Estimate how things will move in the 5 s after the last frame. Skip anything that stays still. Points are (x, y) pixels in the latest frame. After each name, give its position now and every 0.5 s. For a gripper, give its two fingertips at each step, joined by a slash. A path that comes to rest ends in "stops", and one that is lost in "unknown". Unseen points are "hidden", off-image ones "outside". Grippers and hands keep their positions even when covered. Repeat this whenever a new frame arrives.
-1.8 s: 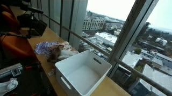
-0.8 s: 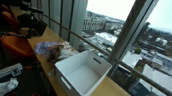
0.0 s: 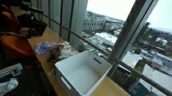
gripper: (24, 10)/(24, 5) (24, 10)/(24, 5) (24, 10)/(24, 5) (24, 10)/(24, 5) (24, 10)/(24, 5) (24, 10)/(24, 5) (24, 10)/(24, 5) (37, 13)/(34, 8) (55, 17)/(51, 13) (66, 27)/(61, 24) (67, 31)/(62, 28)

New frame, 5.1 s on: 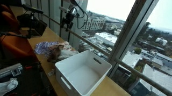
brown plush animal: (56, 53) (56, 53) (56, 53) (56, 53) (55, 53) (60, 52) (68, 49) (76, 47) (78, 55) (80, 62) (81, 63)
gripper: (66, 32)/(62, 28) (66, 33)/(61, 29) (65, 40)/(60, 36) (63, 52)/(57, 49) (58, 56)/(54, 54) (58, 52)/(57, 51) (68, 42)/(66, 42) (80, 44)/(79, 43) (80, 57)/(79, 56) (82, 64)/(80, 62) (85, 56)/(80, 53)

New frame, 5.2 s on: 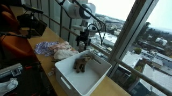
white towel: (65, 55) (65, 55) (65, 55) (66, 55) (67, 55) (75, 47) (84, 35) (98, 23) (103, 25) (95, 42) (87, 57)
magenta cloth: hidden hidden hidden hidden (60, 55) (66, 48) (74, 38) (84, 28) (88, 31) (81, 46) (75, 58)
navy cloth: hidden hidden hidden hidden hidden hidden hidden (88, 44) (94, 52) (89, 64) (82, 72)
gripper: (85, 50)/(78, 47) (73, 46)/(67, 43) (65, 53)/(58, 51) (62, 59)/(56, 57) (64, 57)/(62, 57) (71, 46)/(69, 46) (82, 32)/(81, 32) (99, 12)/(97, 12) (111, 9)/(108, 9) (94, 37)/(92, 36) (89, 51)/(87, 51)

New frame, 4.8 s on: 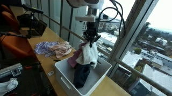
white towel: (88, 55) (86, 63) (86, 77) stops
magenta cloth: (76, 56) (75, 62) (77, 67) stops
red and green plush vegetable: (59, 64) (59, 64) (59, 64) (59, 64) (59, 64) (59, 64) (59, 64) (59, 64) (61, 64) (67, 60) (75, 52)
gripper: (90, 48)/(89, 47) (88, 53)/(85, 52) (85, 41)/(78, 39) (67, 41)/(59, 39) (58, 51)/(48, 49) (58, 57)/(47, 57) (62, 59)/(52, 61) (66, 61)/(57, 64) (67, 66)/(62, 67) (67, 63)/(66, 63) (73, 52)/(72, 52)

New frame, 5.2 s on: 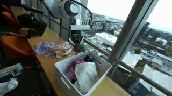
magenta cloth: (77, 67) (76, 68) (76, 68) (76, 69) (75, 71) (74, 72) stops
red and green plush vegetable: (78, 49) (80, 52) (83, 54) (82, 56) (80, 58) (77, 59) stops
peach and white garment: (62, 49) (62, 49) (62, 49) (62, 49) (62, 49) (62, 49) (62, 49) (62, 49) (62, 50) (62, 51) (66, 51)
purple floral garment: (46, 48) (46, 48) (46, 48) (46, 48) (46, 48) (46, 48) (46, 48) (46, 48) (45, 48) (46, 48) (50, 49)
gripper: (77, 48)/(76, 48) (84, 47)/(83, 47) (85, 54)/(81, 54) (82, 48)/(74, 48) (74, 39)/(65, 40) (67, 39)/(58, 39) (69, 42)/(61, 43) (68, 45)/(61, 45) (61, 49)/(56, 49) (59, 51)/(57, 51) (64, 50)/(64, 50)

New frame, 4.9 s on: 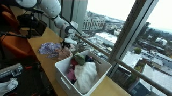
red and green plush vegetable: (77, 59) (76, 59) (76, 59) (75, 59) (75, 59) (74, 60) (74, 61) stops
peach and white garment: (65, 52) (69, 46) (73, 41) (77, 37) (80, 33) (84, 35) (87, 39) (85, 51) (82, 63) (81, 67) (81, 67)
purple floral garment: (50, 49) (53, 51) (56, 53) stops
gripper: (63, 50)/(63, 50) (69, 44)/(69, 44) (72, 31)/(72, 31) (78, 19)/(78, 19) (82, 19)/(82, 19) (90, 17)/(90, 17) (91, 21)/(91, 21) (88, 36)/(88, 36) (93, 36)/(85, 34) (80, 34)/(69, 31) (63, 43)/(53, 40)

